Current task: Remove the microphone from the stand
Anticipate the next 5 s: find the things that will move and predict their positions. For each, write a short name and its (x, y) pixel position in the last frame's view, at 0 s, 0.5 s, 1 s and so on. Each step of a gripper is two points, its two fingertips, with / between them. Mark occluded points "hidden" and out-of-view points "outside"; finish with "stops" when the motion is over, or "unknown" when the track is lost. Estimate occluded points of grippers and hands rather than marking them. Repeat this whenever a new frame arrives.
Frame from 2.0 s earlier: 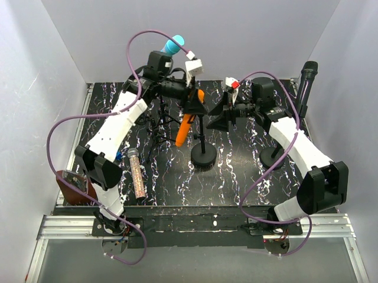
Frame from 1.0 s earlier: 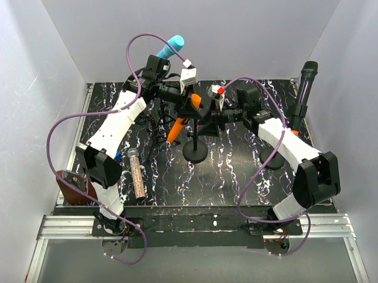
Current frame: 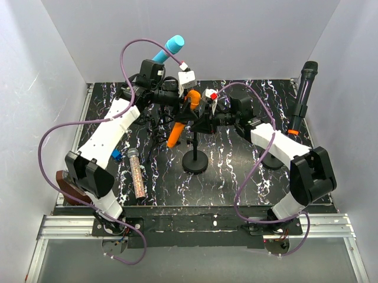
orange microphone: (184, 119) (188, 118) (192, 115) (193, 113) (192, 93) (174, 80) (153, 118) (139, 137) (132, 140) stops
black round-base microphone stand: (194, 143) (198, 140) (200, 137) (202, 136) (204, 130) stops
glittery microphone with silver head: (136, 174) (136, 174) (136, 174) (136, 174) (136, 174) (136, 174) (135, 174) (130, 176) (125, 179) stops
robot's left gripper: (195, 106)/(198, 118) (197, 101)/(200, 110) (201, 100)/(204, 109) (201, 98)/(204, 107) (189, 78)/(192, 86) (162, 58)/(164, 62) (122, 54)/(123, 55) (94, 71)/(115, 78) (103, 99)/(121, 98) (121, 132)/(135, 130) (135, 134)/(141, 134)
robot's right gripper: (191, 128)/(191, 127) (196, 125)/(197, 124) (199, 124)/(200, 123) (202, 122)/(203, 121) (204, 115)/(205, 114) (204, 114)/(205, 113) (204, 114)/(205, 113) (206, 125)/(211, 119) (206, 127)/(215, 116) (208, 127)/(218, 116) (209, 130)/(219, 119)

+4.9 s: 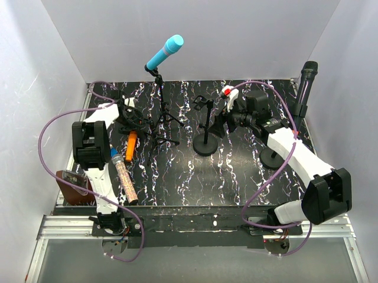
orange microphone: (132, 140) (135, 146) (134, 162) (143, 169) stops
black round-base microphone stand: (204, 127) (204, 127) (204, 127) (204, 127) (204, 127) (204, 127) (206, 128) (210, 135) (214, 146) stops
robot's left gripper: (132, 135)/(140, 134) (134, 141)/(140, 139) (131, 161)/(137, 158) (125, 160)/(139, 152) (97, 97)/(115, 92) (177, 94)/(183, 110) (182, 111)/(185, 126) (193, 128)/(195, 139) (204, 132)/(206, 140) (213, 135)/(213, 139) (212, 141)/(212, 142)
robot's right gripper: (208, 129)/(218, 118) (210, 131)/(220, 120) (208, 133)/(217, 122) (210, 133)/(219, 121) (213, 125)/(223, 113) (208, 122)/(217, 111) (205, 117)/(207, 115) (216, 127)/(216, 127) (218, 135)/(218, 135) stops

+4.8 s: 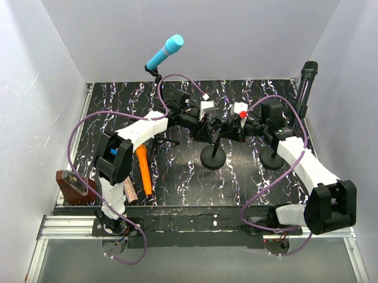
robot's left gripper: (212, 138)/(213, 142) (215, 139)/(216, 139) (214, 142)/(215, 142) (214, 143)/(216, 140) (198, 147)/(206, 154) (206, 133)/(208, 150) (213, 130)/(212, 141) (213, 139)/(213, 140) (216, 135)/(216, 138) (212, 133)/(214, 145) (215, 139)/(215, 141)

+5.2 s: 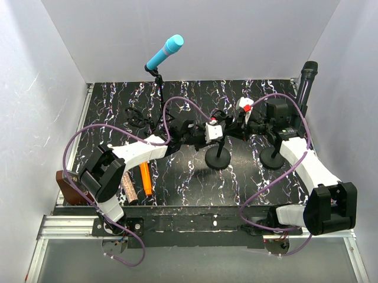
robot's left gripper: (215, 140)/(215, 142) (213, 143)/(213, 144) (215, 145)/(215, 146) (215, 141)/(215, 141) (214, 142)/(215, 142) (210, 143)/(217, 140) (203, 136)/(213, 141) (203, 129)/(211, 140) (203, 129)/(210, 141) (201, 128)/(209, 140) (202, 133)/(212, 142)
robot's right gripper: (223, 131)/(223, 131) (222, 131)/(222, 131) (224, 132)/(224, 132) (224, 128)/(224, 128) (223, 128)/(223, 128) (222, 128)/(222, 128) (222, 146)/(230, 137) (221, 125)/(231, 115) (224, 113)/(224, 113) (221, 131)/(222, 130) (220, 142)/(225, 137)

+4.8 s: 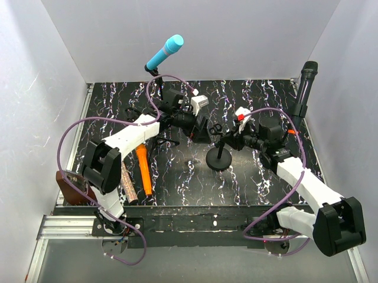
light blue microphone: (165, 52) (165, 52) (165, 52) (165, 52) (165, 52) (166, 51) (165, 52) (165, 53) (165, 53) (164, 53) (177, 43)
black round-base microphone stand: (219, 148) (218, 149) (217, 146) (213, 117) (214, 106) stops
robot's left gripper: (202, 133)/(211, 142) (209, 114)/(217, 126) (211, 98)/(217, 116) (195, 88)/(205, 109) (166, 62)/(183, 82) (157, 51)/(172, 70) (158, 57)/(173, 74) (145, 53)/(164, 69) (143, 64)/(161, 79) (152, 62)/(164, 71) (156, 62)/(165, 69)
robot's right gripper: (222, 137)/(224, 135) (220, 153)/(226, 146) (218, 144)/(220, 142) (212, 116)/(215, 114) (212, 109)/(222, 100) (216, 116)/(226, 106) (193, 72)/(202, 60) (168, 57)/(178, 46) (164, 50)/(170, 45) (164, 51)/(170, 44) (176, 43)/(182, 37)

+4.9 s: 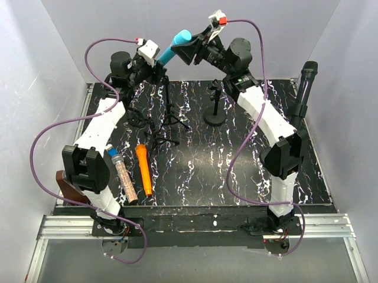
light blue microphone: (174, 48) (189, 42) (197, 54) (201, 61) hidden hidden hidden hidden (133, 163) stops
glittery microphone with silver head: (125, 179) (125, 179) (125, 179) (125, 179) (125, 179) (125, 179) (124, 179) (122, 180) (121, 180) (105, 187) (102, 187)
robot's left gripper: (155, 62)/(164, 69) (154, 61)/(170, 73) (170, 62)/(182, 78) (205, 73)/(208, 84) (196, 65)/(200, 72) (86, 65)/(95, 66) (98, 146)/(105, 143) (129, 163)/(135, 159) (128, 173)/(142, 166) (119, 148)/(134, 141) (136, 115)/(155, 125)
robot's right gripper: (173, 45)/(180, 39) (201, 16)/(209, 7) (202, 54)/(207, 46) (202, 65)/(203, 55) (207, 89)/(211, 74) (212, 111)/(219, 98) (214, 117)/(221, 106) (215, 117)/(222, 105) (213, 118)/(220, 106) (182, 107)/(189, 94) (168, 98)/(175, 86)

